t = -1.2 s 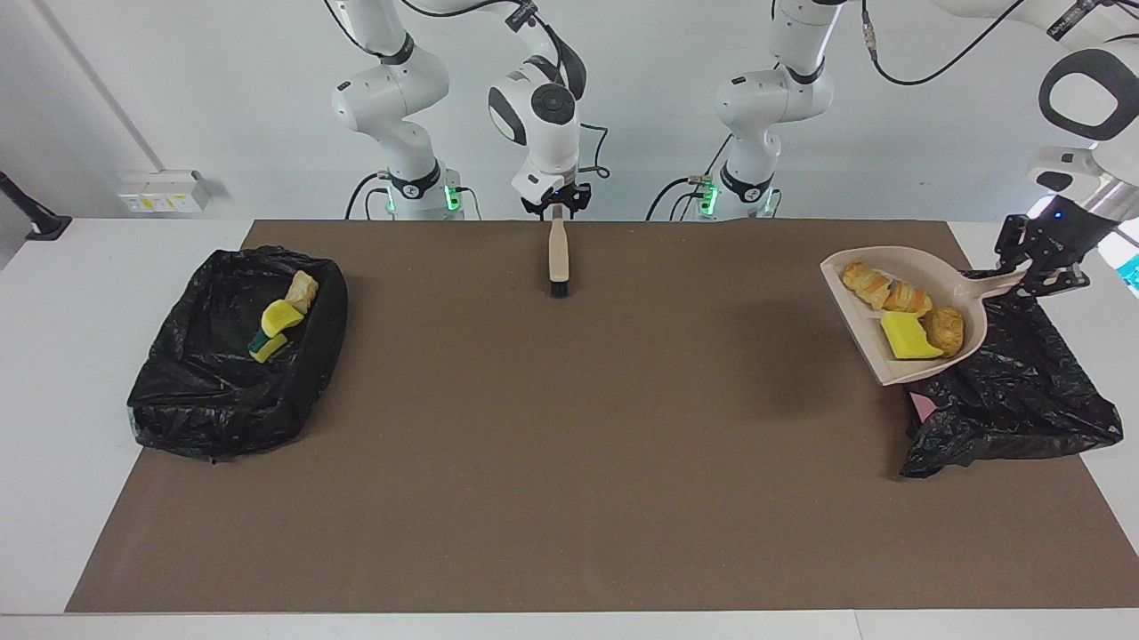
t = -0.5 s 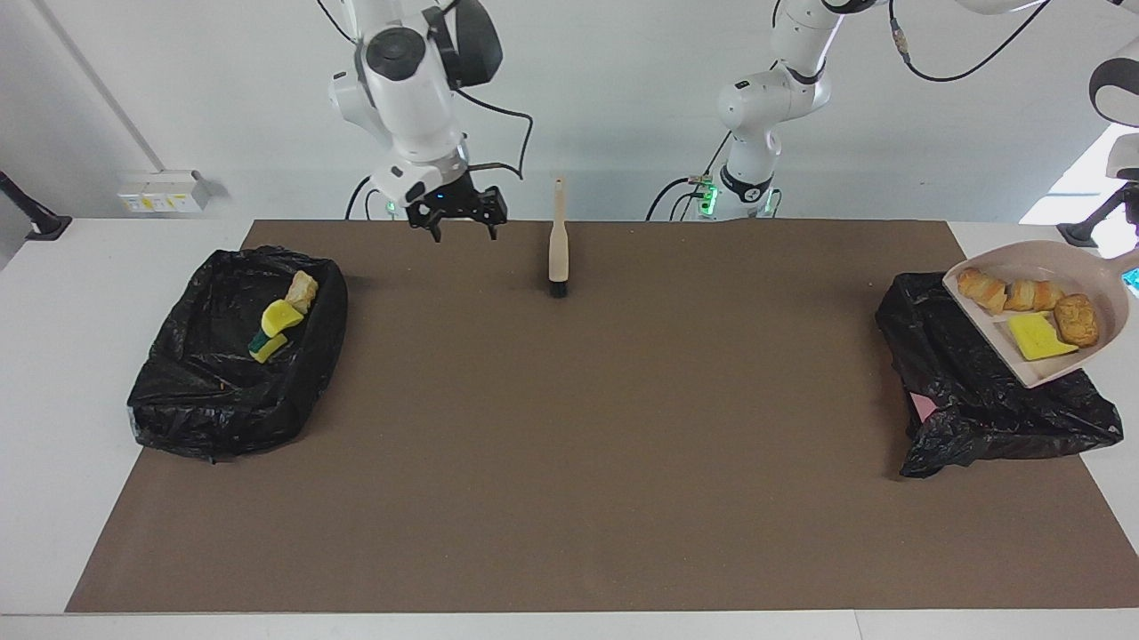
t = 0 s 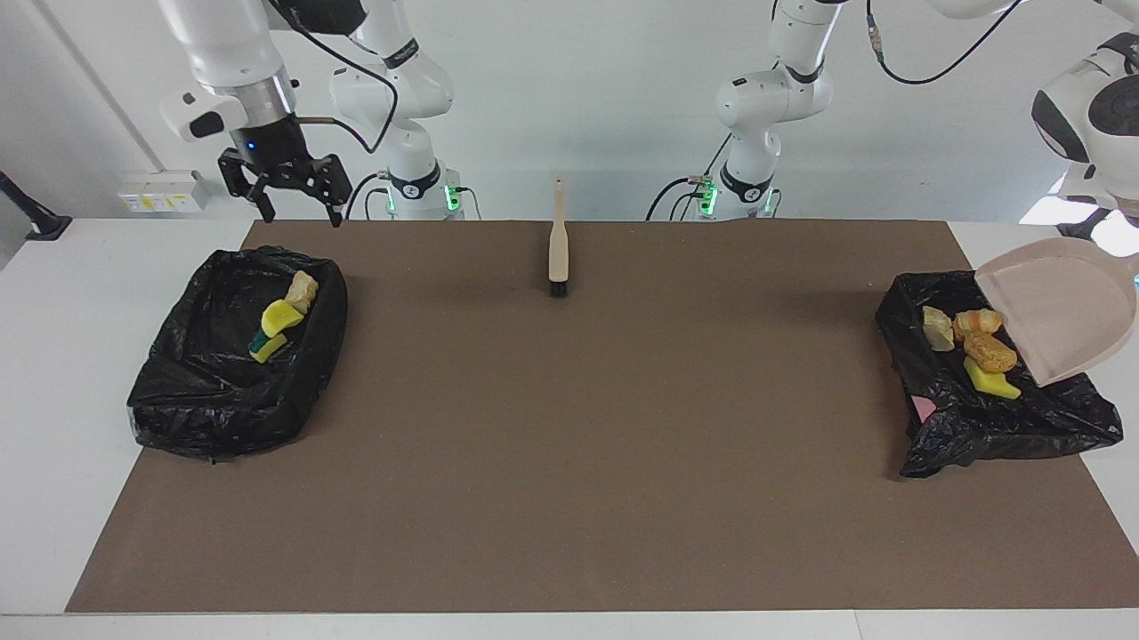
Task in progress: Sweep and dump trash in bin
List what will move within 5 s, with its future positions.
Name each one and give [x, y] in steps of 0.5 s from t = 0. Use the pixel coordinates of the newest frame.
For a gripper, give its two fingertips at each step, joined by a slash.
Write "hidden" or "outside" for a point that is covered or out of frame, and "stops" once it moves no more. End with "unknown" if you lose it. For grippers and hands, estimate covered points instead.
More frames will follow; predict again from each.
beige dustpan: [1062, 306] [1070, 302] [1016, 324] [934, 352] [895, 358] [733, 372] [606, 396] [586, 398] stops
robot's left gripper: outside outside [1091, 239]/[1113, 248] [966, 263]/[988, 269] [819, 278]/[840, 281] [683, 295]/[701, 296] [590, 329]/[606, 329] [571, 338]/[598, 338] [629, 363]/[679, 356] [736, 361]/[791, 355] [828, 315]/[888, 316]
robot's right gripper: [277, 222]/[339, 226] [240, 186]/[303, 190] [249, 194]/[314, 197] [215, 195]/[281, 196] [213, 197]/[280, 198] [215, 198]/[281, 199] [216, 198]/[283, 199] stops

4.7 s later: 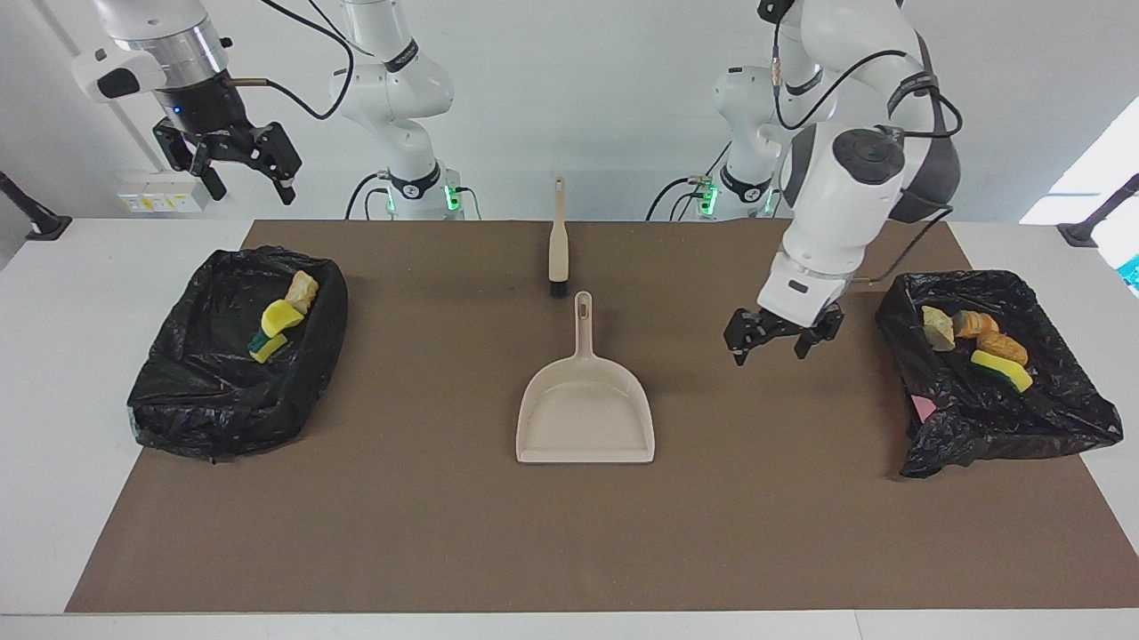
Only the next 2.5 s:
robot's left gripper: [779, 351]/[836, 346] [850, 293]/[911, 296] [862, 253]/[923, 259] [866, 246]/[929, 254] stops

